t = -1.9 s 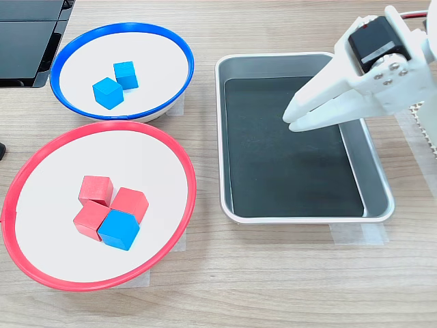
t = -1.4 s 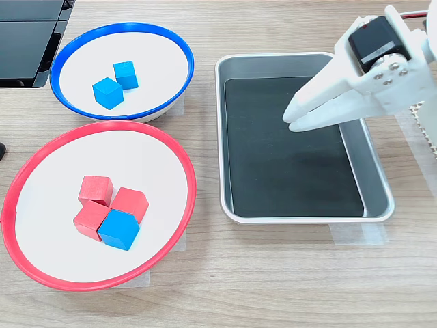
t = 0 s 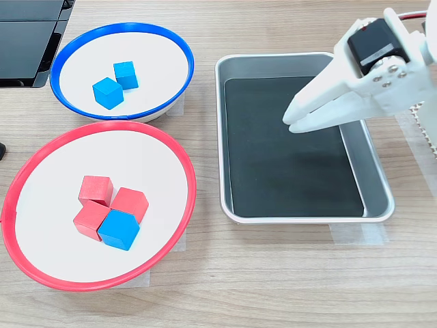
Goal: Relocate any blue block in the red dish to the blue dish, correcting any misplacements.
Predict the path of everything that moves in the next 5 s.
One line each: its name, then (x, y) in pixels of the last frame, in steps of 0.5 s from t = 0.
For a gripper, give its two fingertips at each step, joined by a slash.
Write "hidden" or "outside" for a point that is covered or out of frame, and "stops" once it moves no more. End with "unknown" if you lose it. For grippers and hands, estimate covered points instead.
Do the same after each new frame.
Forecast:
white robot gripper: (285, 122)/(290, 131) (266, 72)/(272, 80) (187, 114)/(194, 117) (108, 157)/(115, 154) (113, 265)/(122, 257) (126, 260)/(132, 250) (112, 240)/(127, 225) (112, 242)/(131, 225) (112, 245)/(134, 225) (107, 247)/(137, 223) (95, 251)/(137, 221)

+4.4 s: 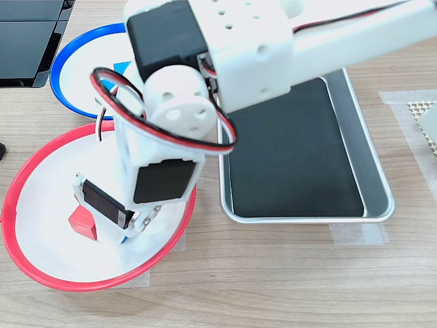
blue cube: (119, 226) (119, 229) (120, 223) (80, 162) (74, 114) (118, 85) (163, 57) (150, 71) (139, 88) stops
white robot gripper: (110, 245)/(137, 223) (94, 254)/(137, 222) (101, 239)/(137, 218) (52, 173)/(102, 162) (43, 121)/(98, 117) (95, 90)/(137, 90) (147, 58)/(177, 62) (134, 73)/(164, 76) (127, 86)/(171, 78) (120, 20)/(134, 29) (183, 51)/(194, 61)

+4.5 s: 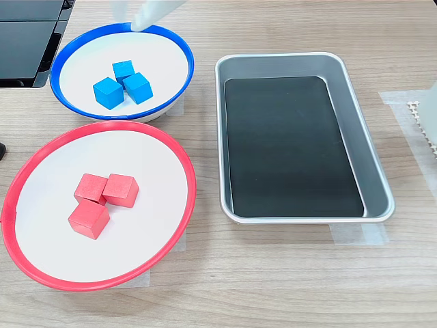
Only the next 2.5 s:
white robot gripper: (120, 20)/(134, 29) (183, 51)/(194, 61) (247, 82)/(254, 92) (285, 106)/(291, 115) (285, 113)/(292, 122) (285, 113)/(292, 122)

